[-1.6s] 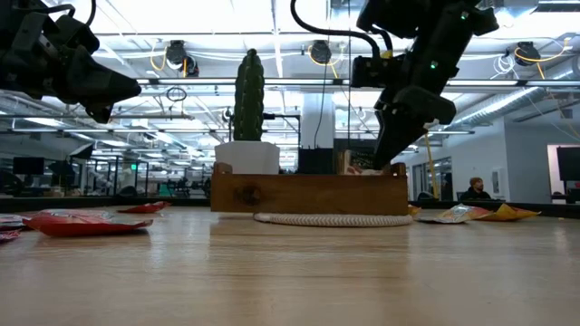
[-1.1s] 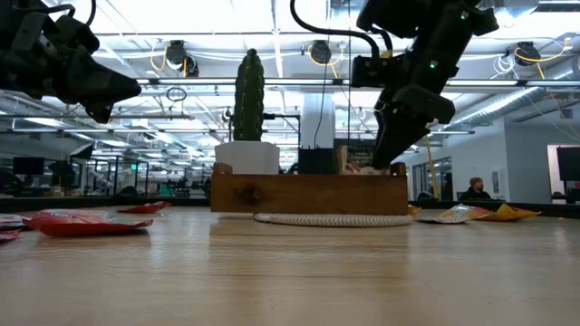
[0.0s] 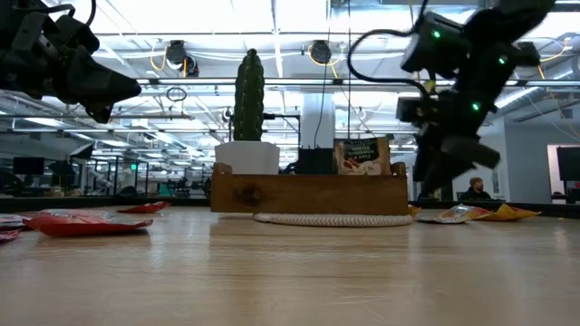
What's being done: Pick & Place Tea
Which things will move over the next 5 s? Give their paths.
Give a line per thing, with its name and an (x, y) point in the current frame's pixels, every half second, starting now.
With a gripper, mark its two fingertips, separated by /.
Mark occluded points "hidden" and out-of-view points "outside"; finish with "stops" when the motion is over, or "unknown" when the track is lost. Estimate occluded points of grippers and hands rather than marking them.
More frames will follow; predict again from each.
orange tea packet with dark label: (404, 211) (403, 211) (402, 210) (401, 210) (385, 149) (328, 82) (286, 141) (295, 161) (298, 168) hidden hidden
robot's right gripper: (416, 183)/(410, 173) (414, 205)/(405, 192) (405, 212)/(396, 199) (406, 209)/(405, 209) (390, 157)/(390, 157) (320, 62)/(320, 62) (285, 143)/(285, 143) (297, 160)/(297, 160) (300, 166)/(301, 162) (288, 156)/(293, 145) (270, 103)/(274, 102)

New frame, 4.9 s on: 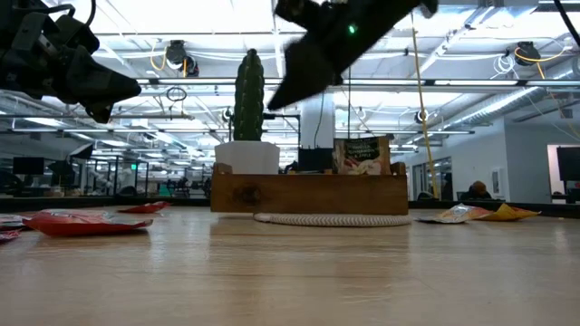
yellow and red tea packet: (455, 215) (455, 215) (455, 215) (455, 215) (455, 215) (455, 215) (455, 215) (455, 215) (457, 214) (459, 211) (457, 190)
robot's right gripper: (273, 110)/(278, 106) (297, 160)/(297, 160) (300, 183)/(300, 183) (309, 195)/(309, 195) (299, 182)/(299, 182) (324, 128)/(324, 128) (419, 137)/(418, 134) (453, 206)/(436, 195) (454, 215)/(443, 213) (452, 217)/(446, 216) (454, 194)/(454, 194)

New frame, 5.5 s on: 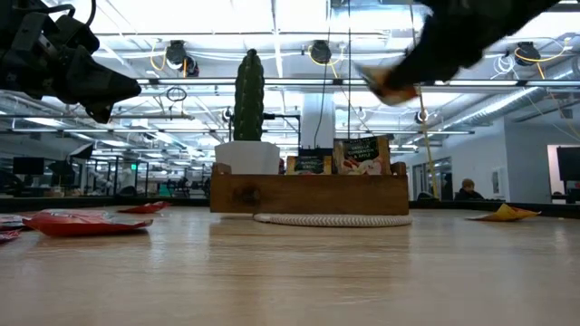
yellow and red tea packet: (388, 83) (356, 109) (324, 135) (299, 157) (302, 166) (304, 171) (304, 173) (306, 179) (307, 185) hidden hidden
robot's right gripper: (387, 88)/(387, 89) (290, 109)/(290, 109) (291, 149)/(291, 149) (308, 150)/(309, 149) (301, 152)/(310, 143) (280, 79)/(286, 75) (288, 145)/(289, 145) (295, 172)/(294, 170) (302, 155)/(301, 153) (306, 173)/(305, 171) (309, 178)/(307, 175)

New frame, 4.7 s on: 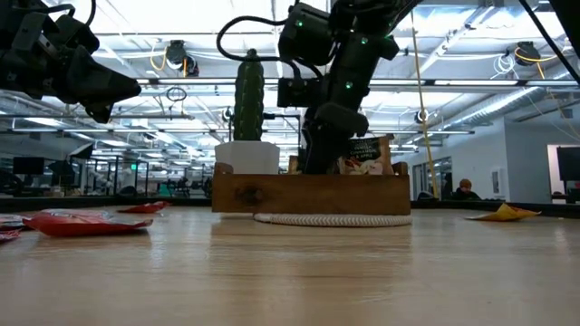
yellow and red tea packet: hidden hidden hidden (314, 177) (311, 172) (306, 166) (303, 170) (304, 182) (304, 182) (304, 181) (303, 176)
robot's right gripper: (307, 180)/(305, 178) (309, 177)/(307, 173) (309, 176)/(307, 171) (303, 178)/(301, 174) (298, 167)/(298, 167) (297, 153)/(297, 153) (293, 152)/(292, 149) (289, 112)/(291, 103) (280, 92)/(280, 91) (302, 184)/(302, 184) (310, 200)/(310, 200)

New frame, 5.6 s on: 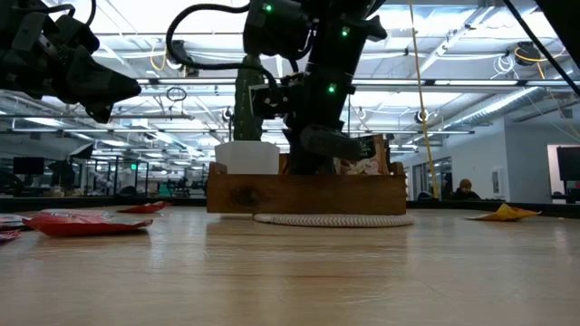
robot's right gripper: (295, 184)/(295, 184) (331, 126)/(331, 126) (384, 112)/(384, 112) (412, 107)/(412, 107) (409, 88)/(409, 88) (405, 89)/(405, 89) (372, 96)/(372, 96) (318, 142)/(321, 139) (334, 192)/(332, 187) (339, 202)/(337, 200) (345, 210)/(342, 208)

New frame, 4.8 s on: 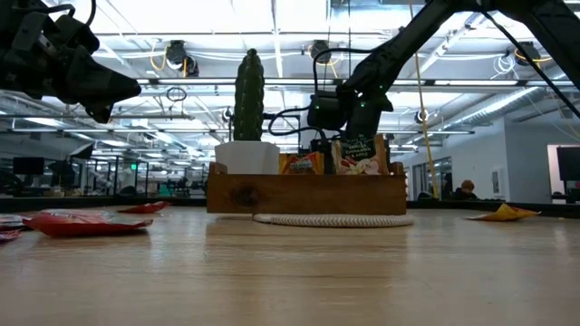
yellow tea packet with dark label: hidden hidden hidden (355, 120) (353, 95) (319, 84) (300, 97) (298, 107) (295, 131) (295, 152) (298, 169)
robot's right gripper: (345, 211)/(341, 209) (345, 210)/(343, 208) (348, 179)/(348, 179) (357, 138)/(358, 138) (350, 106)/(350, 106) (309, 93)/(309, 93) (291, 117)/(292, 117) (295, 125)/(296, 125) (290, 155)/(291, 155) (288, 159)/(296, 158) (283, 150)/(292, 148)

